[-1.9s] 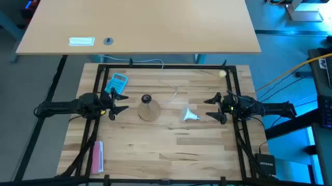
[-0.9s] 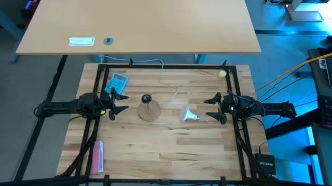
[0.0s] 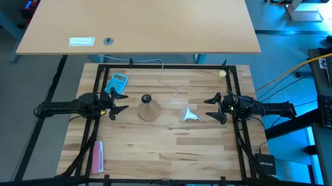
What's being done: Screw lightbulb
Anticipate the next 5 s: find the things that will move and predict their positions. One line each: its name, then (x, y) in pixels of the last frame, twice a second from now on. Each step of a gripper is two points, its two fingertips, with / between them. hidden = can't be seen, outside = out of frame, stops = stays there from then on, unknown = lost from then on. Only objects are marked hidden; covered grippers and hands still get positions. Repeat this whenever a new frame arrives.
robot's left gripper: (129, 97)/(129, 106) (125, 91)/(123, 97) (126, 92)/(123, 97) (144, 108)/(143, 118) (175, 125)/(175, 135) (190, 115)/(194, 124) (182, 109)/(188, 115) (180, 111)/(181, 117) (178, 111)/(180, 118) (187, 122)/(192, 128) (188, 119)/(193, 123)
robot's right gripper: (205, 113)/(204, 103) (205, 113)/(204, 102) (206, 113)/(204, 103) (206, 114)/(204, 104) (206, 114)/(204, 104) (206, 114)/(205, 103) (206, 114)/(205, 104) (205, 114)/(205, 104) (205, 114)/(205, 104) (203, 115)/(203, 105) (199, 117)/(201, 107)

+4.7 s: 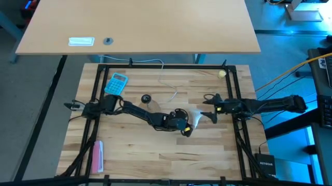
white lightbulb: (196, 117) (194, 116) (192, 115) (192, 114) (191, 113) (191, 113) (190, 112) (190, 113) (184, 109) (175, 97) (176, 92)
robot's left gripper: (187, 120)/(192, 125) (189, 117)/(194, 121) (189, 116)/(195, 119) (189, 116)/(195, 119) (189, 114)/(195, 117) (185, 114)/(188, 117) (187, 117)/(189, 120) (185, 115)/(188, 119) (182, 112)/(183, 117) (171, 99)/(173, 104) (174, 96)/(175, 101)
robot's right gripper: (201, 113)/(204, 104) (198, 117)/(200, 107) (196, 119)/(198, 110) (195, 121)/(197, 112) (192, 120)/(194, 112) (191, 125)/(191, 116) (200, 132)/(193, 123) (207, 126)/(198, 117) (201, 109)/(196, 104) (193, 106)/(192, 95) (184, 110)/(182, 98)

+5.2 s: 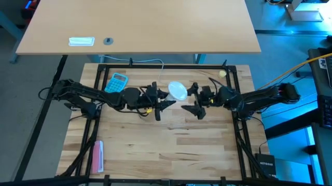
white lightbulb: (176, 91) (176, 96) (179, 89) (183, 83) (179, 87) (173, 86) (169, 84) (166, 86) (160, 91) (155, 94) (153, 94)
lamp socket on round wooden base: (148, 108) (148, 108) (148, 108) (148, 108) (148, 108) (148, 108) (148, 108) (150, 110) (152, 115) (153, 118) (153, 118)
robot's left gripper: (175, 96)/(176, 100) (175, 99)/(175, 104) (174, 98)/(175, 106) (144, 88)/(147, 98) (140, 98)/(141, 107) (144, 95)/(143, 104) (151, 97)/(149, 106) (152, 97)/(151, 101) (157, 109)/(155, 113) stops
robot's right gripper: (180, 106)/(178, 93) (168, 103)/(167, 90) (165, 99)/(165, 93) (175, 89)/(176, 82) (173, 94)/(173, 88) (168, 91)/(168, 85) (164, 91)/(164, 85) (162, 92)/(162, 86) (155, 101)/(152, 96) (151, 102)/(149, 97) (150, 104)/(148, 99)

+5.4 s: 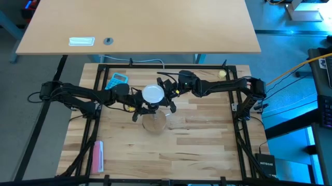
lamp socket on round wooden base: (154, 118) (154, 114) (154, 111) (155, 110) stops
robot's left gripper: (158, 107)/(156, 112) (159, 101)/(159, 105) (157, 100)/(158, 104) (158, 99)/(159, 104) (157, 100)/(158, 105) (155, 97)/(156, 107) (150, 96)/(152, 105) (146, 96)/(148, 105) (153, 94)/(154, 103) (156, 96)/(157, 100) (155, 95)/(156, 100)

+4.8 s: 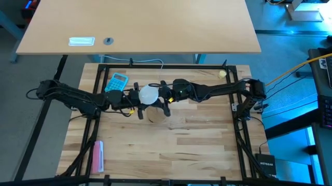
white lightbulb: (149, 95) (148, 94) (153, 95) (154, 95) (154, 95) (153, 94) (152, 94) (151, 94) (153, 93) (157, 92) (161, 90)
robot's left gripper: (156, 96)/(157, 100) (154, 94)/(154, 99) (158, 96)/(159, 101) (158, 95)/(159, 100) (158, 96)/(159, 101) (158, 96)/(159, 102) (156, 95)/(158, 102) (152, 95)/(154, 102) (141, 91)/(141, 95) (146, 93)/(146, 94) (143, 91)/(144, 97)
robot's right gripper: (150, 106)/(149, 99) (169, 102)/(169, 91) (173, 105)/(173, 95) (167, 101)/(167, 91) (153, 102)/(152, 92) (151, 100)/(150, 93) (151, 99)/(150, 94) (151, 100)/(150, 94) (151, 100)/(150, 94) (151, 99)/(151, 94) (161, 97)/(160, 91)

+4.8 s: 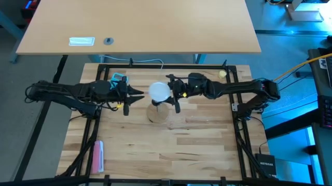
white lightbulb: (160, 92) (164, 86) (165, 83) (164, 85) (161, 89) (157, 92) (157, 93) (156, 93) (155, 93) (154, 94) (154, 96)
robot's left gripper: (144, 93)/(144, 96) (146, 93)/(148, 101) (156, 100)/(154, 108) (163, 103)/(159, 111) (162, 105)/(160, 110) (162, 105)/(160, 109) (162, 105)/(159, 110) (162, 104)/(160, 108) (162, 102)/(161, 107) stops
robot's right gripper: (157, 99)/(156, 93) (163, 93)/(162, 87) (164, 89)/(163, 84) (164, 89)/(163, 84) (158, 97)/(156, 92) (156, 100)/(153, 96) (156, 102)/(153, 97) (155, 102)/(153, 97) stops

